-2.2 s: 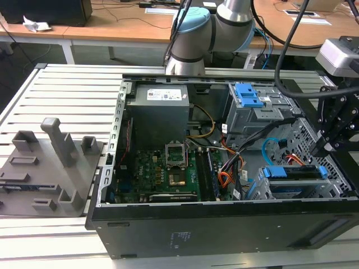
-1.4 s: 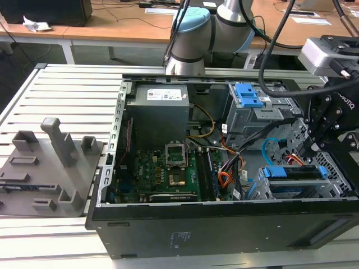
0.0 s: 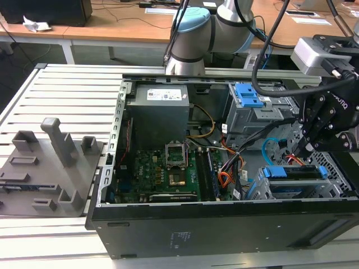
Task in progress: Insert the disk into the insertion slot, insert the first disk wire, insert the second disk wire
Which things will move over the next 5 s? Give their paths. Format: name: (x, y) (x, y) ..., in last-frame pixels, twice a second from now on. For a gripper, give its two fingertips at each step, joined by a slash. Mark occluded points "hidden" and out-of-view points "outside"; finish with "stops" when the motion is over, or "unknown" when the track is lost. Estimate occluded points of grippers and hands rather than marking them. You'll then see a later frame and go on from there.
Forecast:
gripper: (298, 154)/(298, 154) (297, 153)/(298, 154) (296, 149)/(301, 159) (299, 144)/(304, 154) (296, 140)/(302, 150) (296, 140)/(302, 149) (292, 137)/(298, 146) (284, 136)/(290, 144) (277, 138)/(283, 147) (276, 140)/(282, 148) (278, 142)/(280, 146)

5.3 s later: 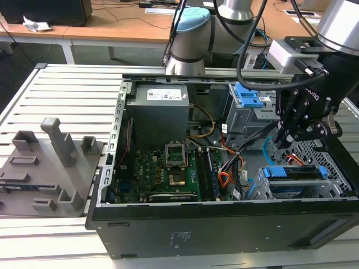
blue SATA cable: (270, 147) (271, 149) (271, 151) (272, 152) (274, 152) (275, 152) (276, 153) (277, 153) (278, 153) (279, 153) (281, 154)
gripper: (278, 143)/(280, 146) (278, 143)/(280, 146) (282, 151)/(284, 154) (284, 155)/(286, 158) (287, 157)/(289, 160) (287, 157)/(289, 160) (287, 157)/(289, 160) (287, 157)/(288, 160) (287, 156)/(288, 160) (287, 157)/(288, 160) (292, 160)/(293, 163)

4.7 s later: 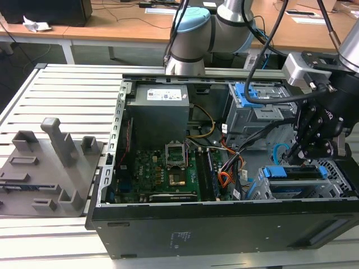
gripper: (290, 158)/(291, 161) (292, 161)/(293, 164) (293, 162)/(294, 165) (293, 163)/(294, 166) (294, 164)/(295, 167) (295, 163)/(296, 166) (295, 164)/(296, 167) (295, 165)/(296, 168) (294, 166)/(295, 169) (294, 166)/(295, 170) (295, 162)/(298, 169)

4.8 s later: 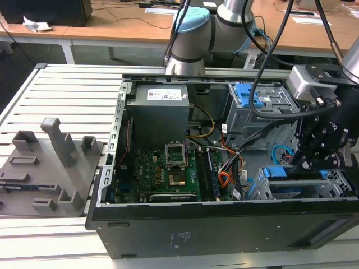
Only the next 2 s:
gripper: (293, 165)/(296, 171) (298, 157)/(300, 161) (303, 152)/(303, 152) (298, 152)/(298, 152) (297, 152)/(297, 152)

